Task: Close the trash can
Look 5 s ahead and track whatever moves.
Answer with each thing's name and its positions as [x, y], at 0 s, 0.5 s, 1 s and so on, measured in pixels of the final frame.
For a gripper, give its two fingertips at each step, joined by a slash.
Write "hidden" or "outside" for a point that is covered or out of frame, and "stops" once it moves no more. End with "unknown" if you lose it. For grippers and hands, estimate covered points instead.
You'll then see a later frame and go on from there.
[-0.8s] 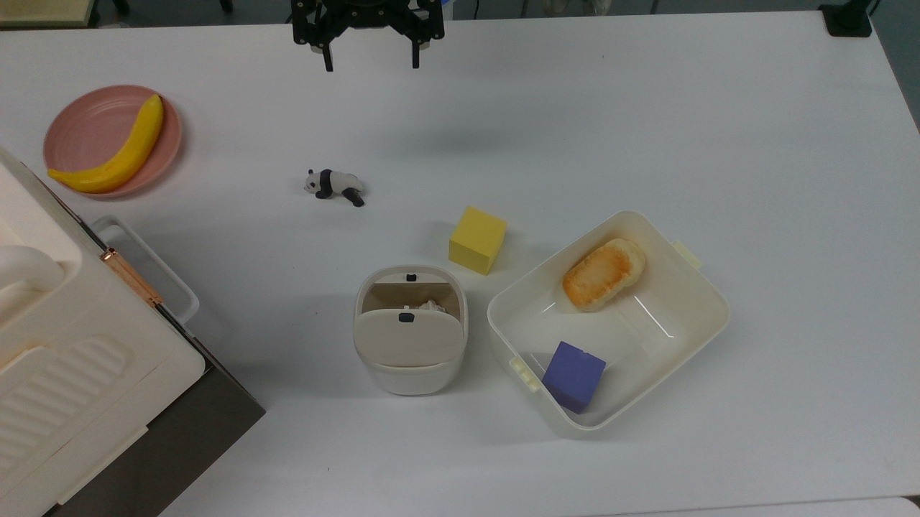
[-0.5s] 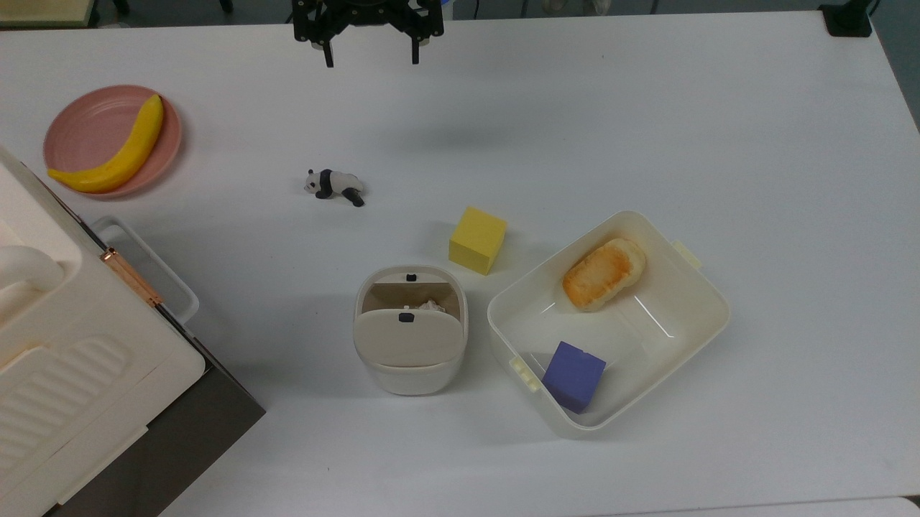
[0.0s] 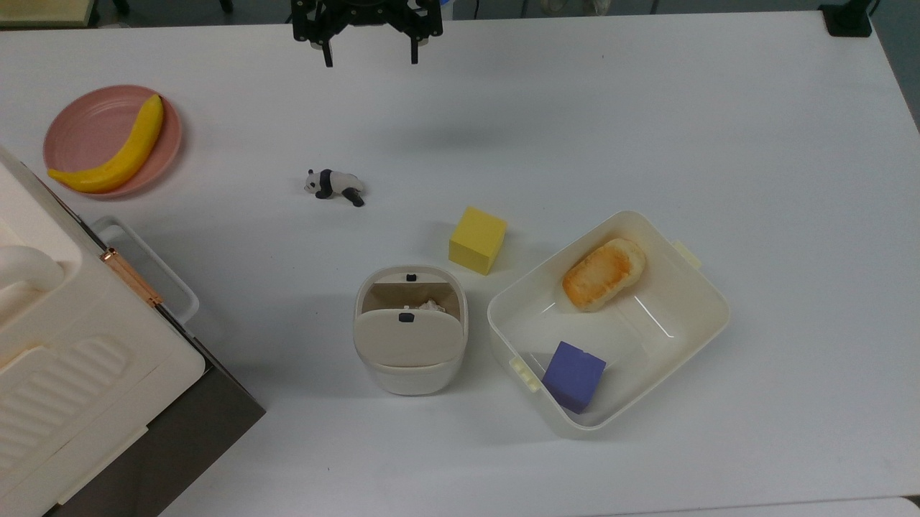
gripper: [335, 62]/[412, 60] [335, 63]/[412, 60] [345, 67]/[405, 65] [381, 80]/[382, 80] [378, 101]/[379, 101] [373, 207]/[373, 207] [383, 275]/[384, 275] [412, 330]/[413, 330] [406, 332]/[407, 332] [406, 317]/[407, 317] [421, 304]/[422, 304]

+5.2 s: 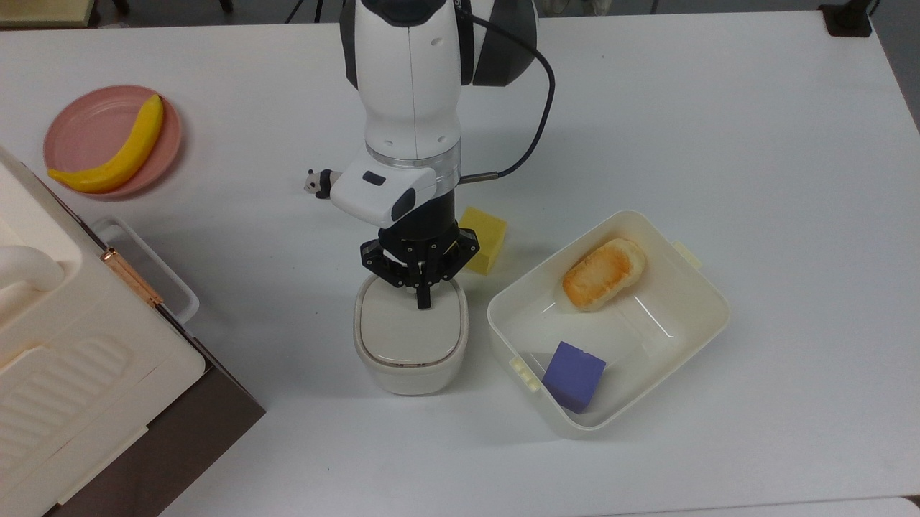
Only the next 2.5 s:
gripper: [425, 305]/[426, 305] [407, 256]/[407, 256] [381, 123]/[382, 123] [369, 84]/[395, 84] [347, 77]/[426, 78] [386, 78]/[464, 76]

